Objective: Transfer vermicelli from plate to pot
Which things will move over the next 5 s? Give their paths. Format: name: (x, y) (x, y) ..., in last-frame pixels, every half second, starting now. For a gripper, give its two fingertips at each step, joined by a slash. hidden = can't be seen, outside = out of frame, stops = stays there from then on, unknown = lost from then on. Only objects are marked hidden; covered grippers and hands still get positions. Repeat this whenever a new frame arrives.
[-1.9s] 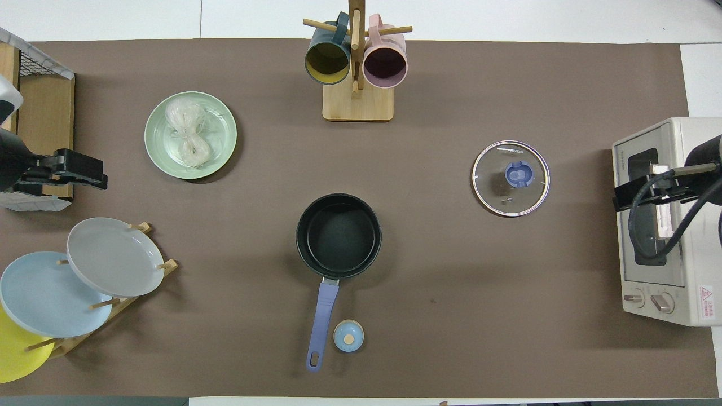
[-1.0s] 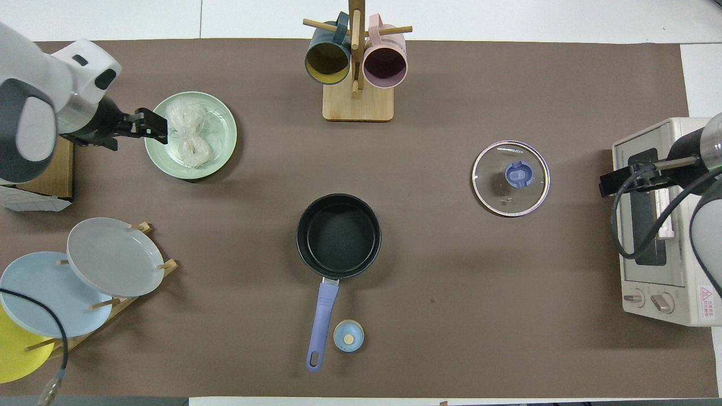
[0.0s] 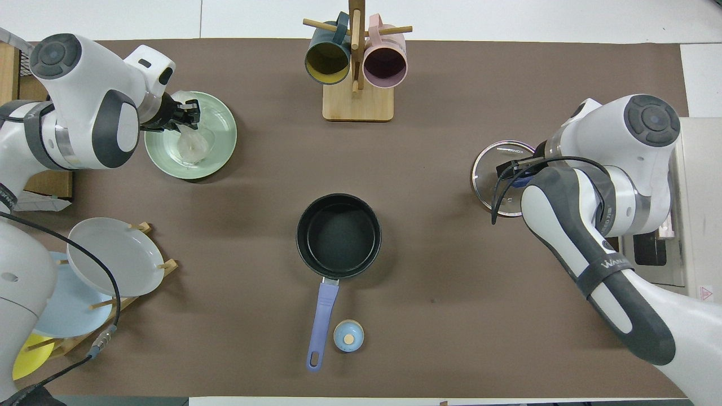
white vermicelli bundle: (188, 130) (232, 162) (341, 249) (343, 249) (342, 244) (337, 238) (337, 238) hidden hidden hidden hidden
glass lid with blue knob: (511, 178) (511, 178) (511, 178) (511, 178) (510, 178) (500, 179) (452, 179) hidden hidden hidden hidden
robot's left gripper: (190, 121)/(179, 124) (244, 160)/(231, 166) (347, 245)/(335, 249) (346, 237)/(335, 241) (346, 232)/(334, 236) (302, 196)/(253, 212) (161, 182)/(104, 190) (132, 180)/(73, 185) (112, 180)/(50, 185) (104, 197)/(43, 205) (103, 187)/(40, 194)
robot's right gripper: (538, 168)/(498, 175) (531, 169)/(493, 180) (535, 163)/(497, 177) (531, 166)/(497, 179) (529, 168)/(503, 178) (515, 163)/(488, 173) (422, 194)/(390, 201) (369, 228)/(337, 231) (353, 238)/(322, 240) (355, 237)/(324, 239) (356, 232)/(326, 235)

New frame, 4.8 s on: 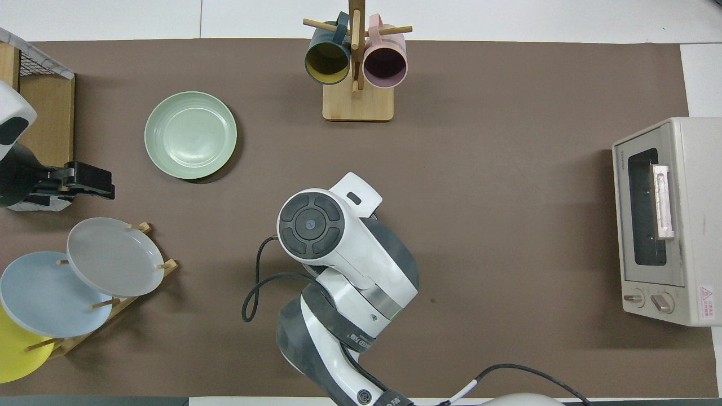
robot's right gripper: (356, 234)/(325, 236) (357, 232)/(325, 235) (391, 205)/(345, 204) (516, 172)/(458, 174) (623, 195)/(561, 202) (646, 202)/(586, 207) (660, 194)/(598, 200) (671, 210)/(610, 215) (677, 206)/(615, 210) stops

